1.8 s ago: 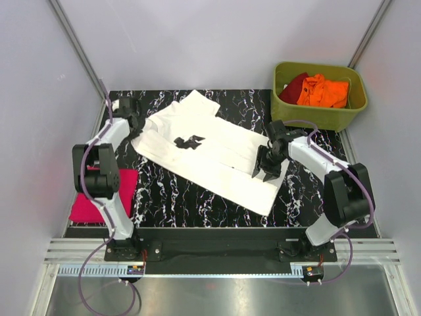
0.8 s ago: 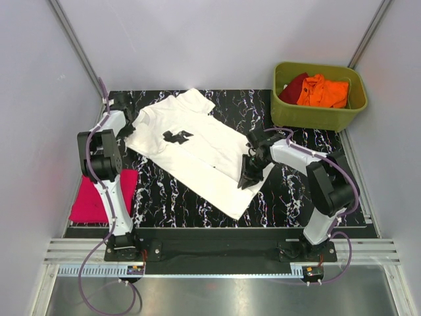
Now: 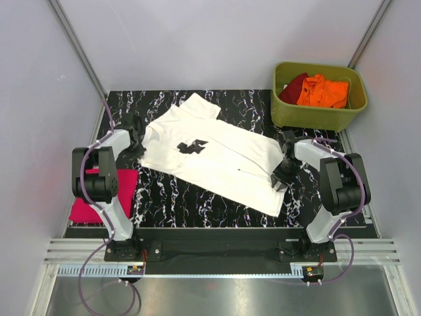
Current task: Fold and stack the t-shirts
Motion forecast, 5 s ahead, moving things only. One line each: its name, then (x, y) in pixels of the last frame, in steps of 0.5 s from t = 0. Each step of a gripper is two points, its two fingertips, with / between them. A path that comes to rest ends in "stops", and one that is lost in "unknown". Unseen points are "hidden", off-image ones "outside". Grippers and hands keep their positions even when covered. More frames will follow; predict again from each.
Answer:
white t-shirt with black print: (214, 153) (222, 157) (229, 161) stops
robot's left gripper: (138, 160)/(139, 159) (148, 177)/(150, 176) (136, 159)/(150, 153) (160, 119)/(169, 117) (159, 119)/(168, 117) (162, 118)/(169, 116) (158, 123)/(165, 120) (158, 122)/(165, 119) (155, 121)/(165, 118) (169, 121)/(178, 120) (168, 126)/(175, 125)
robot's right gripper: (273, 187)/(278, 190) (294, 182)/(299, 186) (297, 161)/(312, 173) (310, 136)/(315, 141) (311, 131)/(317, 135) (308, 137)/(314, 147) (310, 139)/(313, 145) (308, 141)/(311, 145) stops

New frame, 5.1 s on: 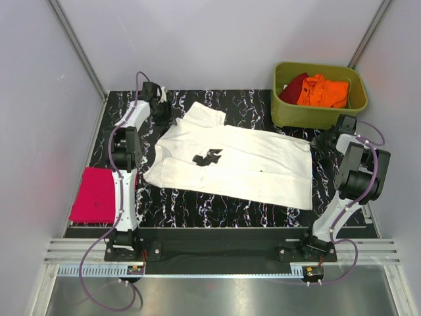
white t-shirt with black print: (229, 161) (229, 161) (229, 161) (229, 161) (228, 162) (227, 167) (227, 170) (227, 172) stops
robot's left gripper: (168, 126)/(176, 124) (171, 119)/(178, 115) (180, 119)/(183, 117) (177, 114)/(177, 114) (172, 109)/(172, 109) (168, 121)/(168, 121) (165, 131)/(165, 131) (162, 144)/(162, 144) (161, 151)/(161, 151) (159, 156)/(159, 156) (157, 157)/(160, 156)
robot's right gripper: (311, 144)/(311, 144) (310, 145)/(310, 145) (309, 147)/(309, 147) (312, 141)/(312, 141) (314, 141)/(314, 141) (315, 154)/(315, 154) (315, 161)/(315, 161) (314, 164)/(314, 164) (313, 168)/(313, 168) (312, 174)/(312, 174) (309, 176)/(311, 178)

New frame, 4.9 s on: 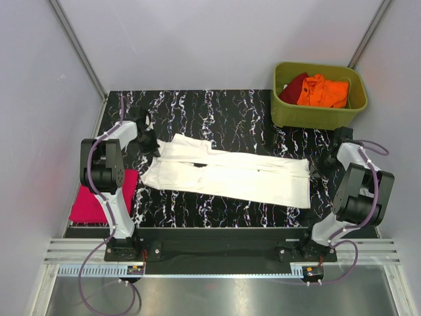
white t-shirt with black print: (226, 174) (226, 174) (226, 174) (226, 174) (226, 174) (226, 173) (226, 173) (226, 173) (225, 172) (225, 169) (226, 161)
robot's left gripper: (159, 157)/(159, 156) (153, 152)/(161, 149) (156, 150)/(168, 146) (171, 131)/(182, 129) (174, 133)/(181, 133) (179, 134)/(179, 134) (178, 123)/(178, 123) (180, 123)/(180, 123) (180, 122)/(180, 122) (179, 113)/(179, 113) (178, 94)/(178, 94)
robot's right gripper: (311, 174)/(312, 175) (307, 167)/(313, 173) (303, 154)/(309, 161) (294, 153)/(300, 160) (294, 152)/(301, 159) (301, 160)/(308, 167) (307, 169)/(312, 173) (307, 169)/(312, 172) (305, 171)/(308, 173) (309, 168)/(309, 168) (313, 149)/(313, 149)

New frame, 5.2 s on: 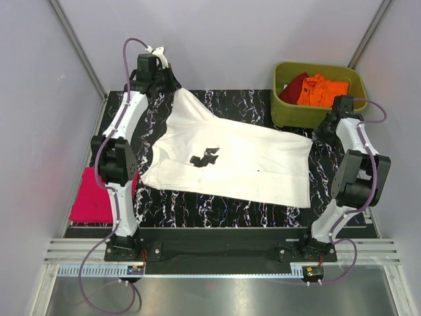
white t-shirt with black print: (227, 157) (227, 159) (227, 165) (227, 169) (227, 171) stops
robot's left gripper: (179, 85)/(179, 85) (179, 90)/(179, 90) (165, 110)/(165, 110) (164, 125)/(164, 125) (163, 135)/(163, 135) (160, 139)/(160, 139) (160, 144)/(160, 144) (159, 150)/(159, 150) (158, 153)/(158, 153) (163, 153)/(163, 153) (162, 167)/(162, 167)
robot's right gripper: (314, 140)/(314, 140) (313, 141)/(313, 141) (312, 151)/(312, 151) (314, 161)/(314, 161) (313, 168)/(313, 168) (312, 171)/(312, 171) (311, 174)/(311, 174) (310, 176)/(311, 177) stops

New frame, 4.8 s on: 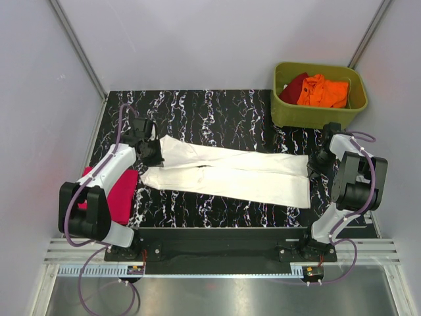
robot's left gripper: (162, 165)/(162, 165) (164, 168)/(164, 168) (164, 170)/(164, 170) (151, 158)/(166, 155) (158, 136)/(168, 134) (165, 137)/(169, 136) (165, 137)/(165, 137) (162, 136)/(162, 136) (154, 137)/(163, 133) (165, 137)/(178, 134) (192, 159)/(203, 159)
robot's right gripper: (309, 177)/(310, 177) (309, 178)/(309, 178) (309, 178)/(309, 178) (306, 175)/(314, 181) (304, 156)/(314, 165) (302, 156)/(311, 164) (304, 156)/(309, 161) (312, 164)/(312, 164) (310, 163)/(316, 168) (308, 158)/(315, 165) (297, 170)/(304, 177)

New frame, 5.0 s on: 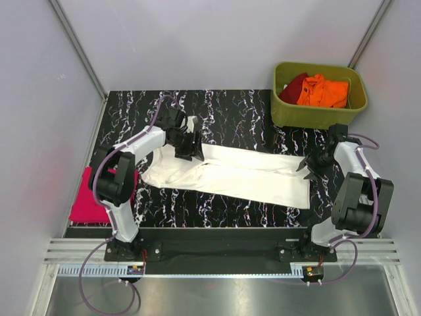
white t-shirt with black print: (226, 172) (226, 172) (226, 172) (226, 172) (226, 173) (226, 174) (226, 173) (226, 173) (228, 174) (232, 175) (236, 175)
robot's left gripper: (192, 159)/(203, 159) (191, 157)/(203, 159) (196, 157)/(201, 157) (197, 158)/(197, 158) (193, 164)/(193, 164) (192, 173)/(192, 173) (189, 164)/(194, 164) (187, 162)/(189, 162) (181, 168)/(183, 168) (171, 162)/(181, 162) (163, 183)/(175, 179)
robot's right gripper: (297, 170)/(304, 177) (297, 173)/(304, 180) (296, 173)/(303, 180) (300, 175)/(307, 182) (301, 169)/(306, 174) (302, 176)/(304, 178) (307, 180)/(307, 180) (303, 171)/(304, 172) (308, 178)/(310, 180) (306, 165)/(311, 170) (240, 148)/(251, 151)

